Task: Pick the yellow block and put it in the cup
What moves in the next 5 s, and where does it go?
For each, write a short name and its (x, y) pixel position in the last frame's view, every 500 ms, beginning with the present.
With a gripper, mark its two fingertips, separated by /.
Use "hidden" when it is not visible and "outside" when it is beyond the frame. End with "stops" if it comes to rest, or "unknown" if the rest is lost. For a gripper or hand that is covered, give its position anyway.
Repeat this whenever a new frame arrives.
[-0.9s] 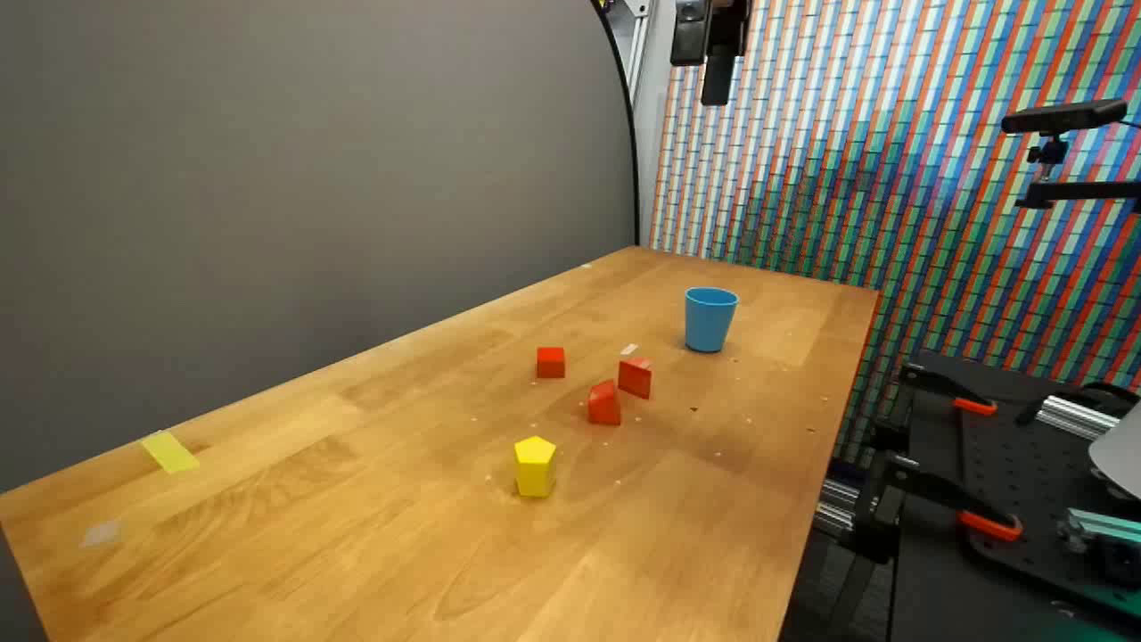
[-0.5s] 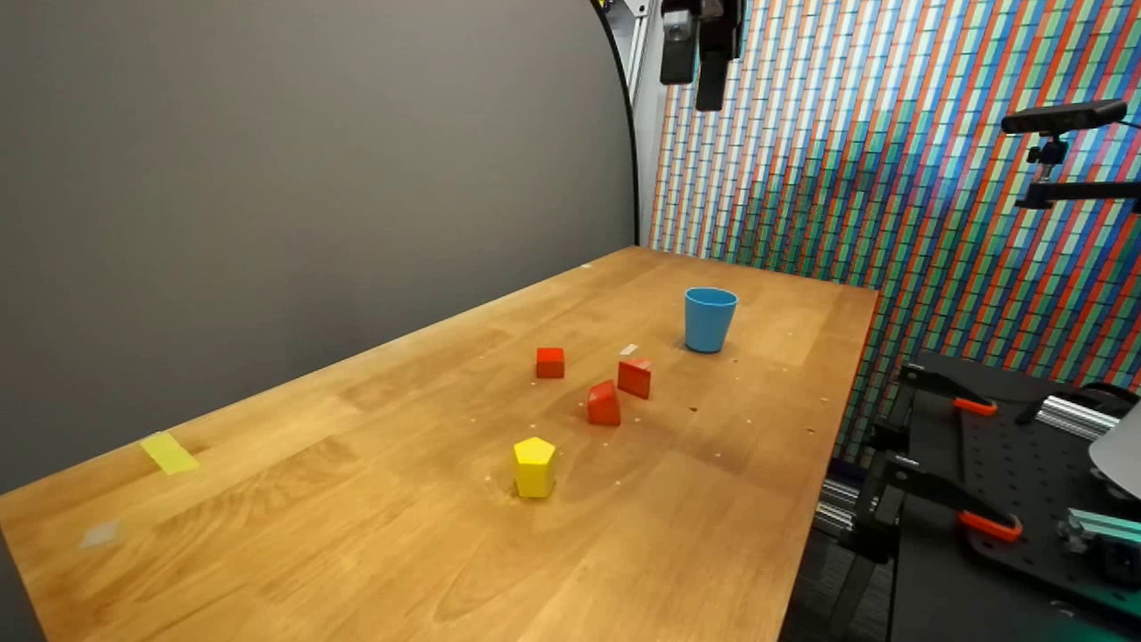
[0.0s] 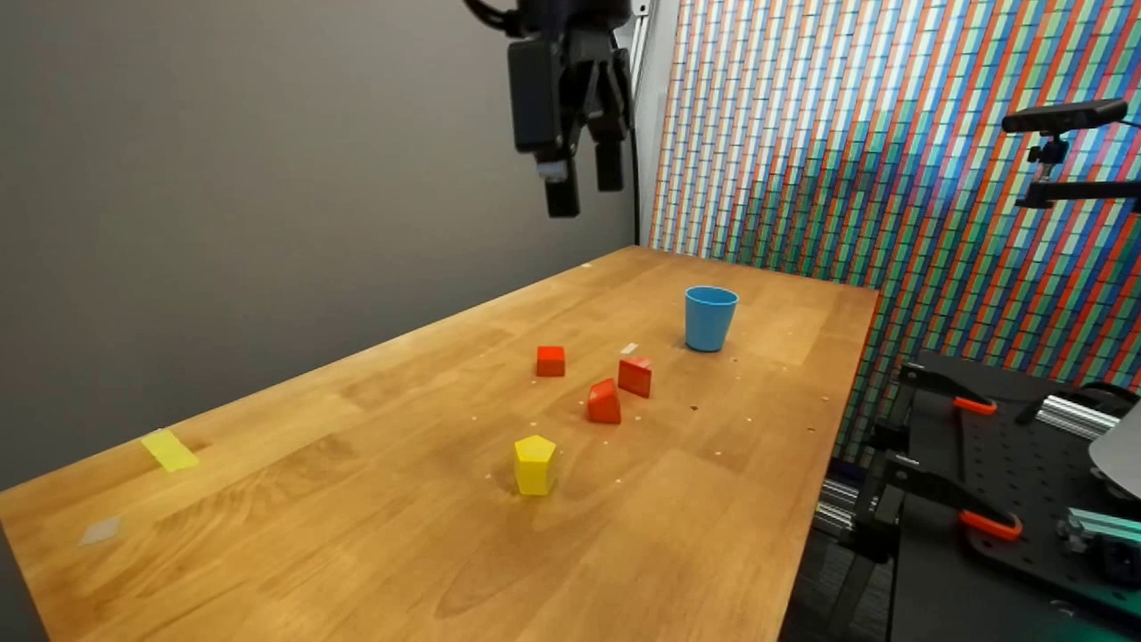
yellow pentagonal block: (535, 465) (535, 465) (535, 465) (535, 465) (535, 465) (541, 461) (544, 366) (601, 256) (688, 222) (723, 253) (713, 272)
gripper: (610, 189)/(568, 213) (534, 304)/(477, 337) (522, 357)/(464, 392) (551, 413)/(495, 460) (564, 439)/(510, 490) (563, 463)/(536, 491) (550, 394)/(521, 411) (608, 250)/(578, 255) (706, 233)/(676, 234) (739, 268)/(709, 268) (728, 291)/(700, 290)

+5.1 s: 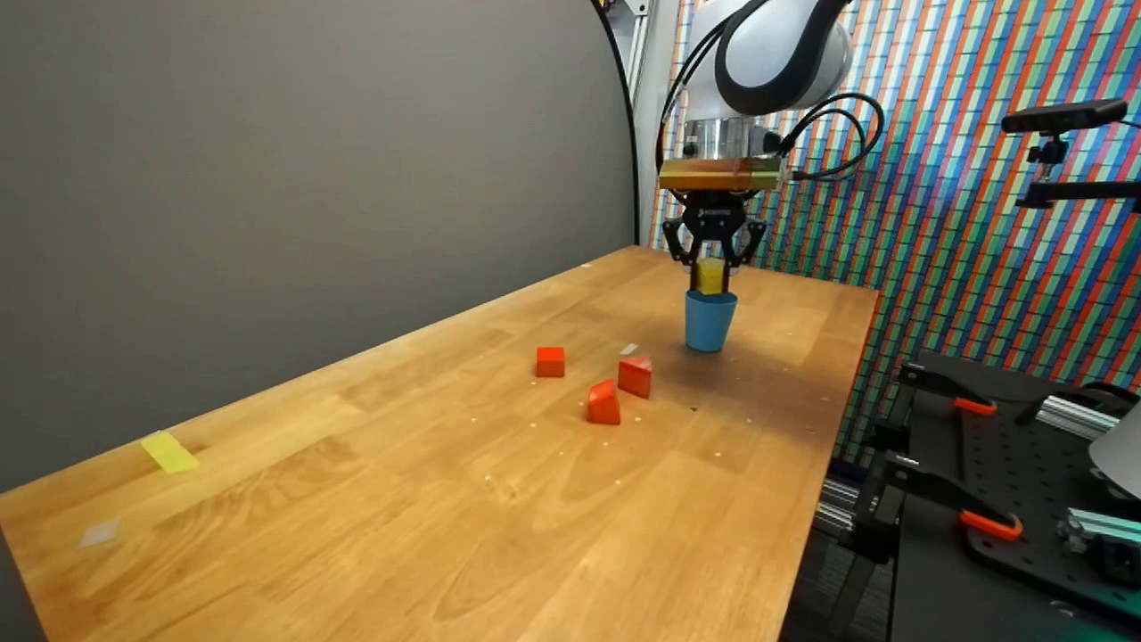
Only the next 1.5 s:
gripper: (723, 292)/(696, 290) (721, 296)/(688, 292) (701, 285)/(638, 277) (730, 194)/(652, 198)

